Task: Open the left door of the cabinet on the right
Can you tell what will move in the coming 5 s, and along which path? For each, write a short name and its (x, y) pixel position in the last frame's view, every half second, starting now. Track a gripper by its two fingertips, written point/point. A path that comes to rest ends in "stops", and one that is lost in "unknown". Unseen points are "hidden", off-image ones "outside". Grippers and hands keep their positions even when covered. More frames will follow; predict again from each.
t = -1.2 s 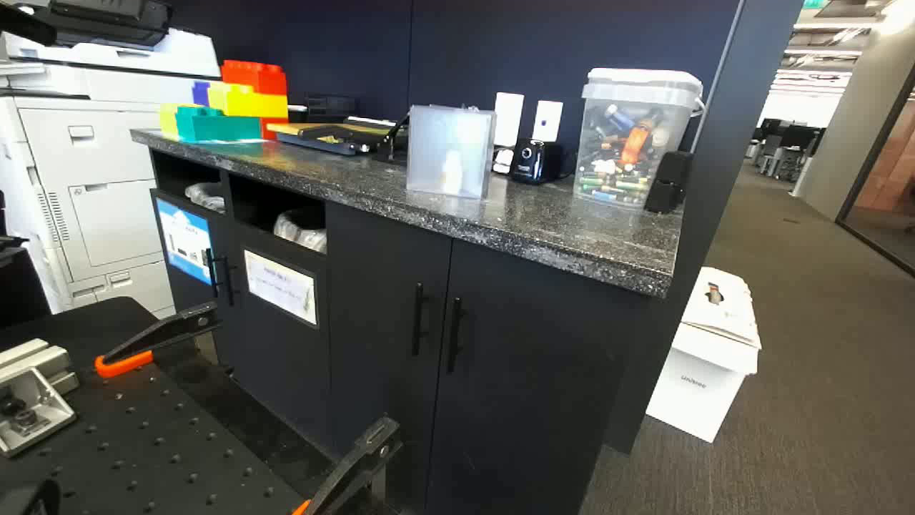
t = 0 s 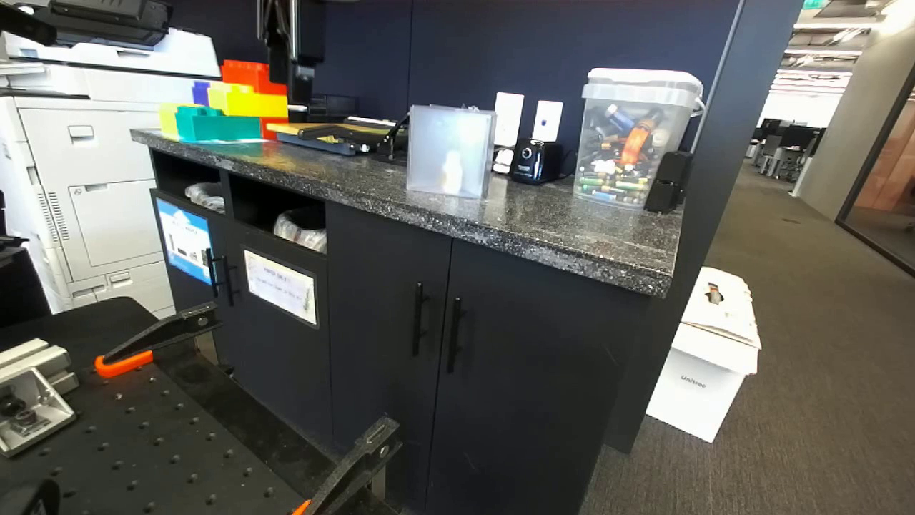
black cabinet door with handle: (385, 351) (385, 351) (385, 351) (385, 351) (385, 351) (385, 351) (385, 351) (385, 351) (379, 353) (360, 360) (344, 364)
gripper: (302, 100)/(280, 84) (345, 226)/(325, 205) (372, 292)/(354, 270) (389, 335)/(370, 315) (401, 324)/(382, 304) (425, 334)/(407, 313) (423, 332)/(406, 315) (423, 331)/(416, 326) (412, 337)/(408, 334) (362, 353)/(360, 349) (330, 358)/(328, 353)

